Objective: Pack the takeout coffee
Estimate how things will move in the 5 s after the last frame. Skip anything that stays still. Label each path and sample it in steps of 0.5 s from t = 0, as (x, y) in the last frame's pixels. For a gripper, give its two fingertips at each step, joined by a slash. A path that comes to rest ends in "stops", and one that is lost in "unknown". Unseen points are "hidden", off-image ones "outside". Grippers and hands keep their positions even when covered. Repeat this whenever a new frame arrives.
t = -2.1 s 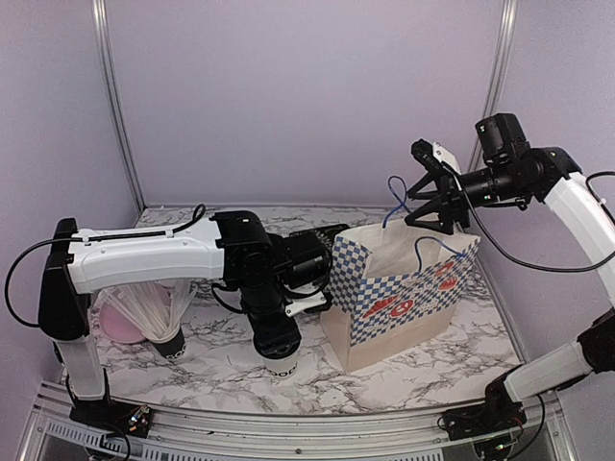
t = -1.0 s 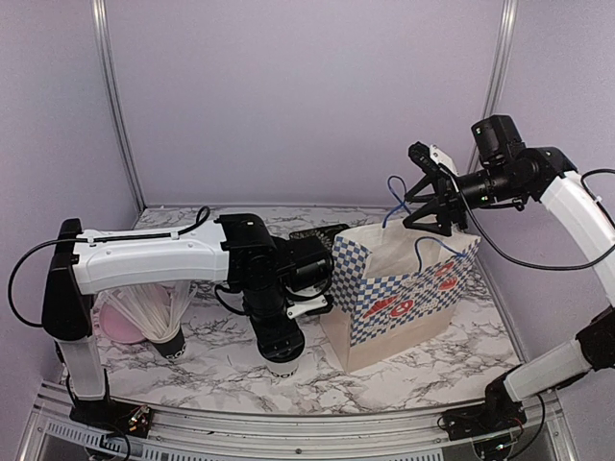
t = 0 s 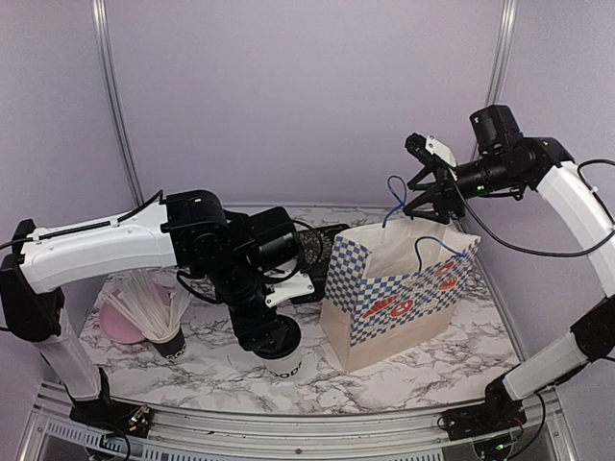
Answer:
blue checkered paper bag: (396, 295) (395, 294) (389, 292) (379, 293) (373, 296) (372, 300) (373, 329) (371, 352) (368, 353) (364, 357) (361, 362)
white coffee cup with black lid: (280, 349) (277, 346) (280, 303) (288, 215) (333, 251) hidden hidden hidden hidden hidden hidden
brown cardboard cup carrier: hidden hidden hidden hidden (361, 317) (364, 320) (366, 333) (365, 338) (364, 335) (362, 336) (359, 341)
robot's left gripper: (266, 320)/(276, 351) (263, 323)/(273, 355) (266, 281)/(279, 315) (241, 176)/(264, 209) (337, 227)/(354, 266) (333, 263)/(344, 304) (336, 307)/(342, 350) (326, 321)/(330, 365) (319, 320)/(318, 361) (333, 322)/(328, 362) (329, 327)/(321, 365)
robot's right gripper: (406, 210)/(410, 187) (407, 228)/(408, 205) (403, 231)/(403, 230) (393, 229)/(393, 229) (387, 229)/(387, 229) (381, 232)/(381, 229) (398, 193)/(395, 175) (379, 253)/(381, 242) (369, 273)/(372, 264) (358, 284)/(360, 275) (354, 299)/(355, 291)

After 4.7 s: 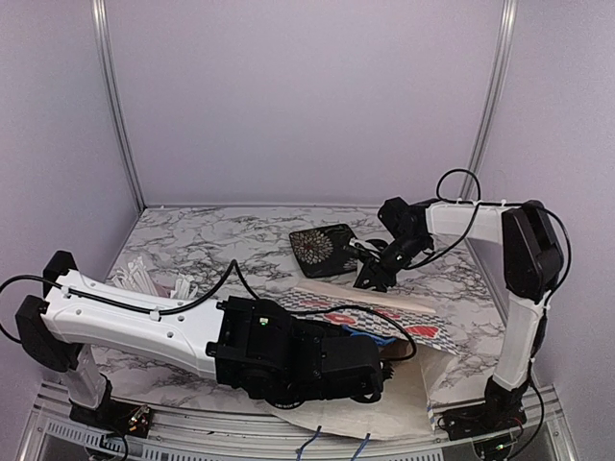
blue checkered paper bag: (362, 359) (359, 365) (357, 368) (353, 369) (343, 375) (335, 381) (332, 362) (338, 323) (336, 317) (325, 330) (324, 326)
brown cardboard cup carrier: (360, 338) (358, 343) hidden hidden hidden (341, 361) (337, 352) (336, 341) (334, 343) hidden hidden
robot's left gripper: (329, 327)/(322, 366) (328, 332)/(318, 368) (331, 333)/(321, 367) (325, 337)/(313, 369) (320, 338)/(308, 371) (306, 347)/(296, 383) (302, 327)/(299, 363) (306, 316)/(307, 351) (303, 315)/(308, 349) (284, 331)/(293, 365) (285, 293)/(303, 338)
robot's right gripper: (354, 298)/(356, 290) (353, 301)/(354, 294) (351, 307)/(352, 300) (350, 312)/(350, 306) (344, 324)/(343, 318) (338, 314)/(336, 305) (355, 272)/(351, 259) (364, 270)/(359, 257) (370, 273)/(365, 258) (369, 275)/(365, 261) (372, 258)/(369, 244)

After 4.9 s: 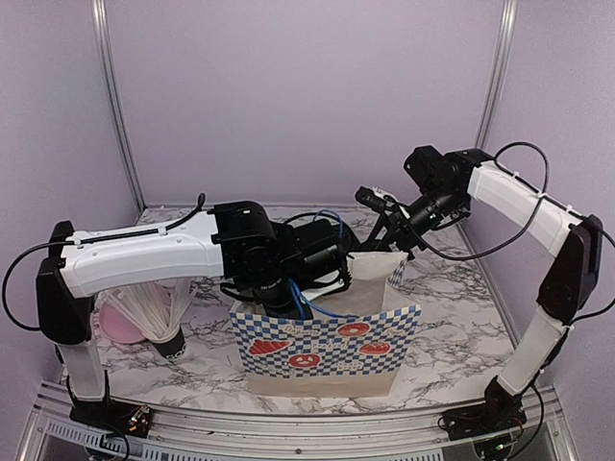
white coffee cup with black lid: (370, 266) (370, 266) (370, 266) (370, 266) (370, 266) (393, 271) (420, 292) (428, 320) (430, 334) stops
robot's left gripper: (284, 292)/(302, 336) (286, 273)/(307, 320) (282, 247)/(307, 296) (281, 242)/(308, 291) (281, 243)/(308, 291) (281, 220)/(313, 267) (273, 187)/(311, 232) (273, 188)/(311, 231) (270, 195)/(308, 239) (270, 205)/(306, 249) (267, 205)/(303, 250)
robot's right gripper: (372, 262)/(367, 248) (378, 230)/(385, 213) (379, 248)/(391, 228) (375, 260)/(387, 242) (376, 263)/(386, 247) (392, 266)/(402, 249) (430, 297)/(440, 277) (441, 330)/(445, 306) (446, 324)/(443, 291) (441, 329)/(434, 296) (440, 329)/(433, 300)

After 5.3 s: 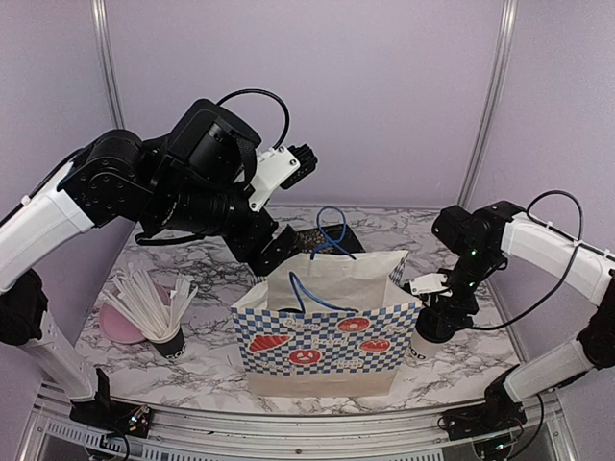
blue checkered paper bag: (324, 326) (324, 326) (326, 322) (332, 318) (332, 317) (332, 312) (328, 290) (333, 283) (332, 281) (336, 296) (343, 315)
white coffee cup with black lid: (288, 336) (288, 336) (289, 336) (290, 337) (291, 338) (292, 333) (294, 308) (303, 314) (303, 311) (306, 317) (312, 328)
white coffee cup with black lid: (430, 334) (430, 337) (424, 309) (418, 259) (418, 221) (417, 195) (401, 225) (379, 248) (381, 267) (383, 282) (383, 296)
robot's left gripper: (266, 203)/(302, 248) (264, 202)/(301, 246) (229, 172)/(268, 212) (283, 218)/(305, 260) (299, 243)/(307, 260) (304, 245)/(304, 245) (308, 237)/(308, 237) (312, 224)/(313, 224) (308, 206)/(325, 232) (266, 154)/(297, 179) (283, 216)/(307, 237)
robot's right gripper: (440, 336)/(434, 307) (438, 339)/(433, 310) (432, 312)/(428, 285) (430, 269)/(432, 243) (440, 192)/(448, 164) (446, 214)/(443, 177) (429, 236)/(423, 199) (395, 255)/(388, 218) (401, 278)/(393, 241) (412, 309)/(400, 271) (403, 307)/(394, 270)

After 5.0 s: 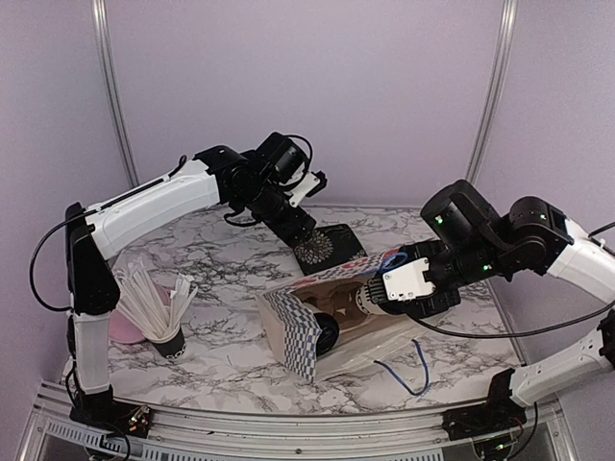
blue checkered paper bag: (344, 316) (345, 317) (346, 324) (345, 323) (344, 322) (344, 320) (344, 319) (345, 322) (346, 328) stops
white coffee cup with black lid: (312, 328) (313, 329) (316, 331) (316, 330) (315, 331) (314, 331) (313, 331) (317, 338) (319, 344) stops
white coffee cup with black lid: (383, 297) (372, 296) (367, 299) (364, 304) (362, 309) (360, 304) (359, 300) (363, 313) (364, 331) stops
robot's left gripper: (284, 217)/(307, 238) (286, 232)/(307, 248) (293, 245)/(311, 260) (293, 248)/(311, 262) (294, 251)/(311, 264) (297, 263)/(313, 275) (300, 271)/(315, 281) (300, 292)/(314, 300) (305, 304)/(318, 314) (274, 252)/(292, 262) (268, 239)/(288, 250)
robot's right gripper: (402, 306)/(393, 269) (387, 322)/(375, 288) (382, 318)/(370, 285) (380, 324)/(367, 292) (377, 326)/(363, 296) (374, 324)/(360, 295) (368, 319)/(355, 288) (364, 323)/(349, 293) (372, 337)/(354, 311) (370, 339)/(354, 314) (375, 343)/(355, 311)

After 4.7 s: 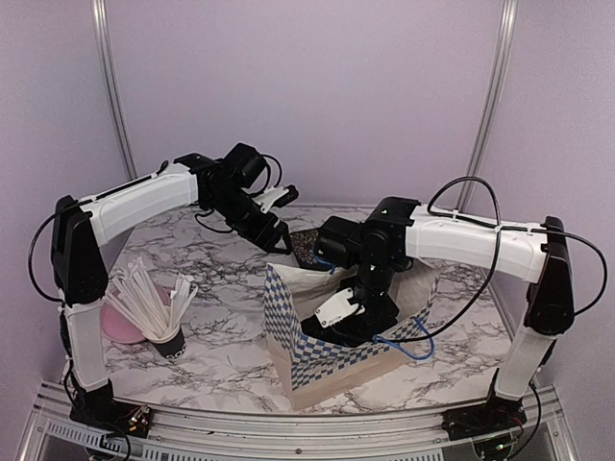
white paper-wrapped straw: (174, 312) (174, 312) (174, 312) (174, 312) (174, 312) (174, 312) (174, 312) (174, 312) (174, 312) (168, 298) (172, 250)
robot's left gripper: (271, 242)/(290, 252) (267, 236)/(287, 248) (260, 225)/(282, 238) (241, 194)/(266, 209) (202, 185)/(226, 199) (200, 226)/(220, 241) (160, 271)/(183, 285) (166, 283)/(182, 294) (173, 288)/(177, 290) (165, 262)/(165, 262) (162, 197)/(163, 197)
robot's right gripper: (369, 339)/(354, 314) (376, 343)/(353, 306) (372, 327)/(350, 288) (382, 305)/(359, 258) (404, 261)/(388, 213) (434, 212)/(437, 178) (437, 213)/(446, 193) (435, 222)/(443, 202) stops

